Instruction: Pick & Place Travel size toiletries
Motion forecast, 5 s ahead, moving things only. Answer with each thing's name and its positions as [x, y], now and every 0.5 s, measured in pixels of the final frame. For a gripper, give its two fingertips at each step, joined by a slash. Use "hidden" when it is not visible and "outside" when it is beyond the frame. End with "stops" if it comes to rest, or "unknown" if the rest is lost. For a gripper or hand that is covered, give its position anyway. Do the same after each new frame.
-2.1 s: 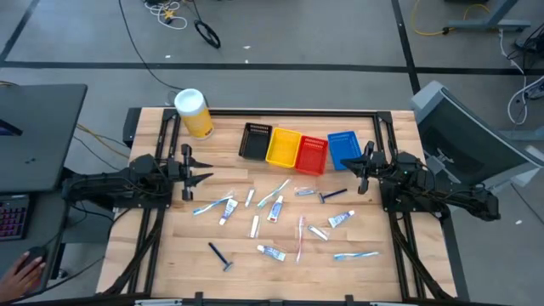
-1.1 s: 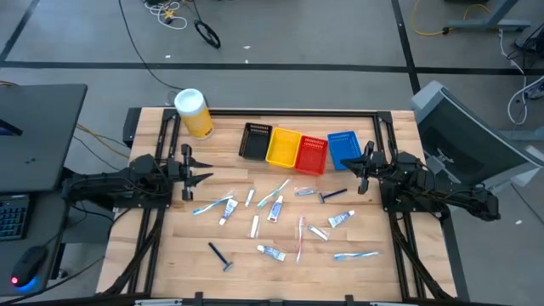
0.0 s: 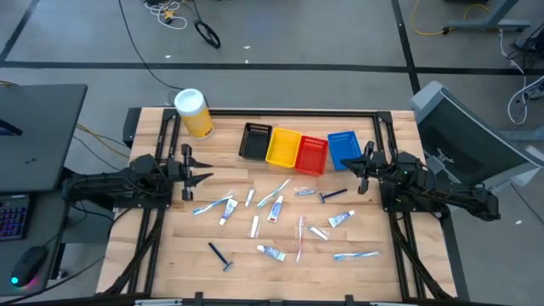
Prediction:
robot's left gripper: [213, 166]/[214, 174] [213, 166]/[214, 174] [213, 166]/[214, 174] [213, 166]/[214, 174] [213, 166]/[214, 174] [213, 164]/[214, 171] [212, 167]/[211, 174] [213, 155]/[214, 164] [217, 180]/[219, 188] [214, 196]/[216, 205] [213, 201]/[216, 209]
robot's right gripper: [341, 161]/[341, 161] [341, 161]/[341, 161] [341, 161]/[341, 161] [341, 161]/[341, 161] [341, 161]/[341, 161] [341, 160]/[341, 160] [347, 149]/[347, 148] [343, 150]/[343, 148] [330, 154]/[331, 151] stops

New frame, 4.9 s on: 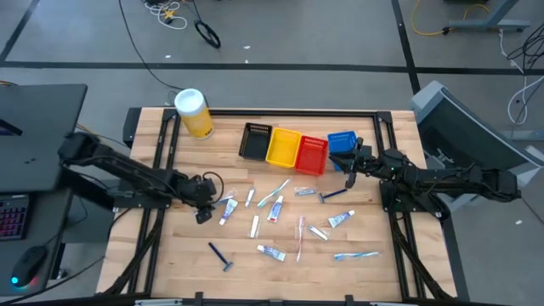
blue and white wrapped toothbrush: [214, 204] [224, 185] [234, 167] [248, 146] [256, 142] stops
robot's left gripper: [213, 200]/[215, 210] [215, 200]/[216, 202] [235, 167]/[236, 169] [257, 140]/[259, 142] [261, 137]/[264, 139] [261, 133]/[265, 137] [252, 141]/[255, 146] [248, 164]/[250, 169] [233, 191]/[237, 198] [225, 211]/[231, 218] [222, 212]/[229, 217]
robot's right gripper: [328, 156]/[329, 153] [328, 157]/[329, 154] [331, 149]/[333, 146] [336, 141]/[338, 138] [334, 144]/[336, 141] [332, 146]/[335, 143] [329, 151]/[331, 148] [323, 155]/[325, 149] [306, 157]/[307, 150] [308, 135]/[311, 128] [309, 126]/[313, 119]

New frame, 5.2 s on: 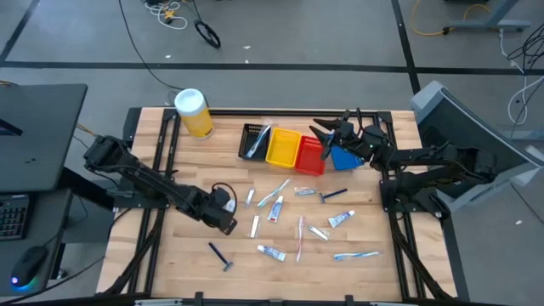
small toothpaste tube: [227, 211] hidden hidden hidden hidden hidden hidden [221, 213] hidden hidden [277, 141]
robot's left gripper: [221, 214]/[228, 219] [221, 224]/[227, 230] [220, 221]/[226, 227] [219, 218]/[224, 226] [228, 207]/[225, 220] [232, 210]/[226, 222] [230, 213]/[228, 221] [232, 211]/[232, 217] [247, 191]/[247, 198] [279, 151]/[281, 157] [280, 142]/[282, 147]

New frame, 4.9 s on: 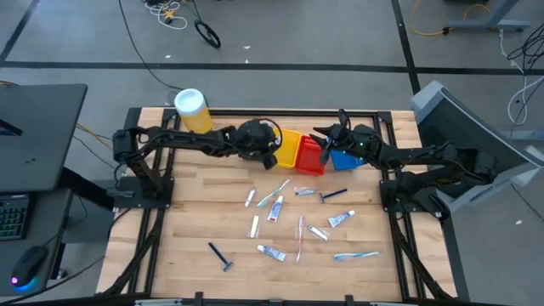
small toothpaste tube: [275, 139] [284, 145] [286, 149] stops
wrapped silver nail clipper: [305, 192] [305, 192] [305, 192] [305, 192] [305, 192] [305, 192] [304, 188] [303, 182] [301, 176] [312, 143] [311, 150]
robot's left gripper: [278, 140]/[281, 146] [283, 144]/[285, 149] [281, 139]/[286, 148] [252, 134]/[257, 144] [244, 139]/[250, 148] stops
robot's right gripper: [310, 134]/[313, 129] [306, 150]/[308, 144] [303, 174]/[303, 167] [305, 202]/[304, 195] [303, 197]/[303, 190] [305, 197]/[304, 188] [307, 196]/[306, 187] [308, 196]/[307, 189] [304, 188]/[304, 184] [311, 148]/[313, 146] [311, 153]/[314, 148]

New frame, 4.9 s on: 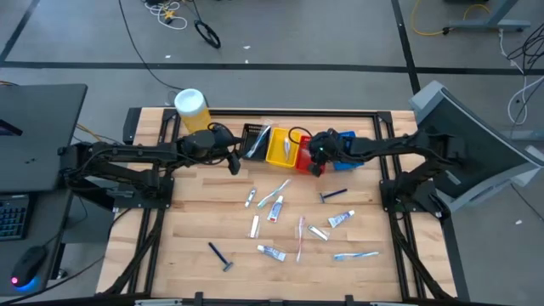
dark blue disposable razor: [332, 195] [332, 195] [332, 195] [332, 195] [332, 194] [327, 192] [318, 191] hidden hidden hidden hidden
robot's left gripper: [245, 140]/[250, 148] [245, 139]/[250, 148] [245, 140]/[250, 148] [245, 139]/[250, 148] [245, 139]/[250, 148] [245, 139]/[250, 148] [245, 139]/[250, 148] [245, 139]/[250, 148] [245, 139]/[250, 148] [246, 141]/[251, 149] [257, 163]/[260, 172]
robot's right gripper: [311, 154]/[314, 149] [314, 166]/[315, 160] [338, 197]/[338, 191] [334, 197]/[334, 191] [333, 197]/[333, 193] [327, 204]/[327, 202] [320, 193]/[320, 191] [344, 148]/[345, 147] [344, 151]/[347, 148] [329, 143]/[334, 139] [299, 160]/[301, 155]

